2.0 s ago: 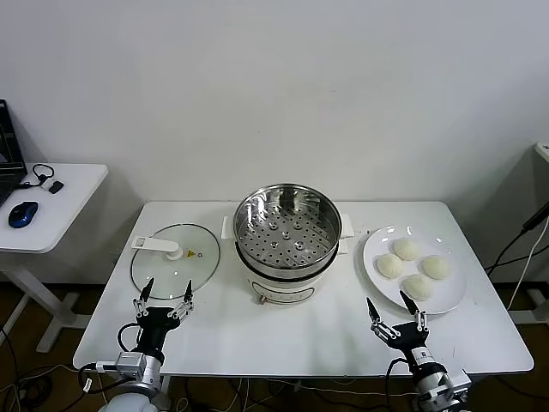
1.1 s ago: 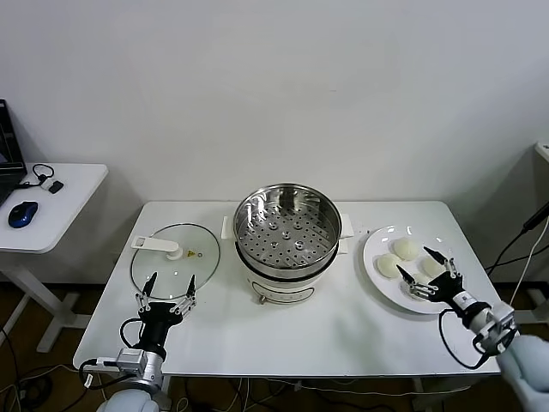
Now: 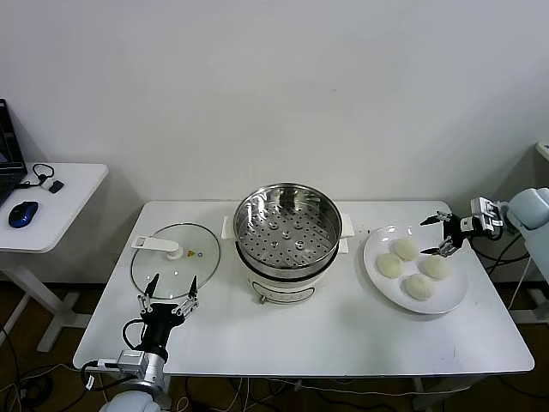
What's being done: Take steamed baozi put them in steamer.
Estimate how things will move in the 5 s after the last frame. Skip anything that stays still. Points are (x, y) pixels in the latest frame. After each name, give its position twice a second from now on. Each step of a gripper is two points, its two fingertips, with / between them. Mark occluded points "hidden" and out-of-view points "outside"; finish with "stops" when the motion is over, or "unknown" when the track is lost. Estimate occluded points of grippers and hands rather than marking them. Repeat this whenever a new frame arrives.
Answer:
white baozi: (407, 249) (407, 249) (407, 249) (407, 249) (407, 249) (405, 248) (405, 241) (381, 219) (357, 197) (328, 189) (303, 195)
left gripper: (158, 273)/(196, 276) (157, 270)/(195, 272) (159, 269)/(196, 271) (159, 269)/(196, 271) (159, 269)/(196, 270) (159, 269)/(196, 270) (155, 270)/(193, 270) (155, 269)/(193, 270) (154, 268)/(192, 270) (154, 267)/(193, 268) (156, 263)/(195, 264)
right gripper: (420, 251)/(420, 224) (419, 253)/(416, 227) (411, 257)/(408, 233) (408, 260)/(406, 235) (409, 262)/(407, 237) (407, 260)/(407, 237) (407, 251)/(407, 229) (386, 230)/(380, 207) (364, 208)/(354, 184) (337, 198)/(321, 176) (316, 200)/(295, 183)

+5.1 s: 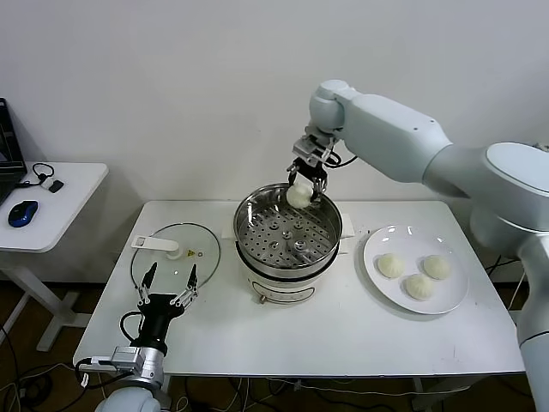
white baozi: (299, 196) (293, 202) (290, 208) stops
right gripper: (312, 200)/(290, 185) (307, 204)/(281, 193) (304, 211)/(278, 200) (307, 212)/(276, 202) (313, 206)/(284, 194) (342, 205)/(320, 183) (388, 221)/(374, 195) (397, 247)/(388, 222) (395, 266)/(386, 241) (396, 274)/(387, 249) (394, 273)/(386, 249)

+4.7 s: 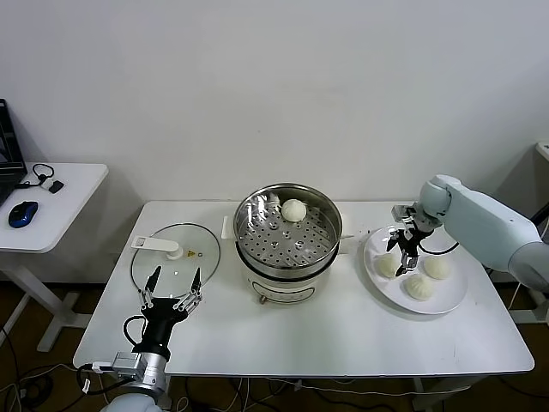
white baozi: (389, 265) (388, 261) (386, 257) (384, 253) (364, 216) (339, 187) (297, 195) (278, 210) (260, 224) (261, 228) (262, 230)
right gripper: (395, 276)/(387, 251) (393, 272)/(386, 247) (391, 269)/(385, 244) (389, 265)/(383, 241) (369, 229)/(364, 204) (344, 200)/(339, 175) (303, 207)/(297, 182) (284, 221)/(279, 197) (265, 235)/(260, 211) (267, 240)/(260, 214) (272, 238)/(262, 212)

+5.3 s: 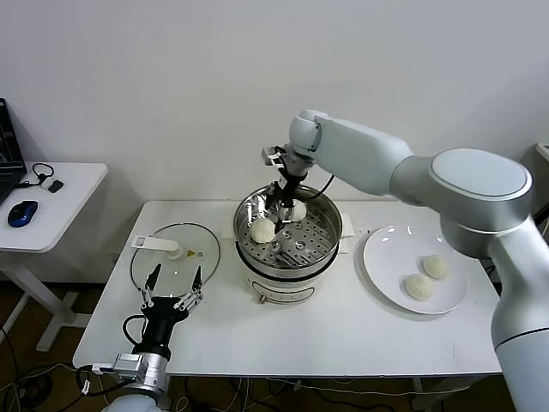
white baozi: (419, 287) (419, 287) (419, 287) (419, 287) (419, 287) (419, 287) (419, 287) (419, 287) (419, 286) (401, 254) (384, 223)
right gripper: (275, 233)/(266, 209) (312, 217)/(299, 191) (383, 231)/(367, 203) (430, 269)/(416, 239) (437, 294)/(424, 265) (430, 299)/(418, 271) (423, 300)/(412, 273) (422, 301)/(412, 275) (421, 299)/(413, 274) (406, 267)/(393, 243) (391, 234)/(373, 212)

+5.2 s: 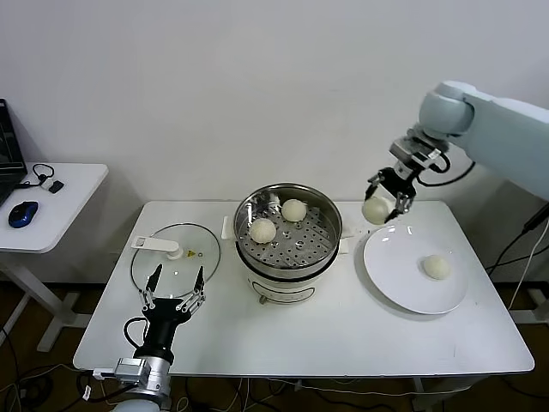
white baozi: (377, 210) (338, 220) (300, 229) (291, 237) (289, 245) (287, 253) stops
right gripper: (385, 221)/(365, 200) (350, 227)/(325, 211) (314, 233)/(286, 223) (306, 240)/(275, 231) (304, 248)/(271, 238) (303, 255)/(268, 245) (308, 243)/(274, 234) (335, 222)/(305, 206) (373, 225)/(348, 203) (410, 244)/(392, 220) (448, 263)/(435, 237)

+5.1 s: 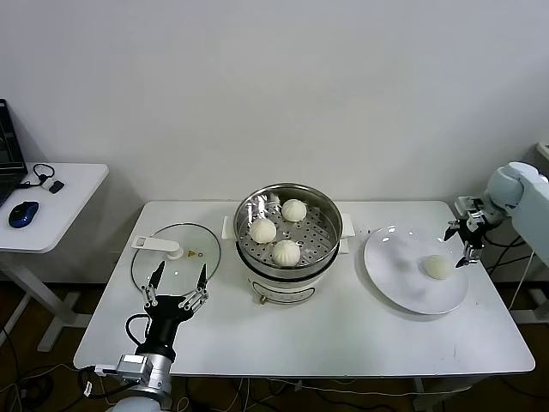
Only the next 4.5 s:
white baozi: (437, 267) (437, 267) (437, 267) (437, 265) (433, 257) (414, 233) (379, 202) (344, 193) (324, 209) (307, 222)
right gripper: (456, 267)/(443, 240) (450, 271)/(440, 246) (445, 276)/(436, 251) (440, 277)/(433, 253) (436, 269)/(430, 246) (418, 244)/(412, 221) (384, 213)/(378, 190) (349, 204)/(343, 181) (328, 220)/(322, 197) (311, 233)/(305, 209)

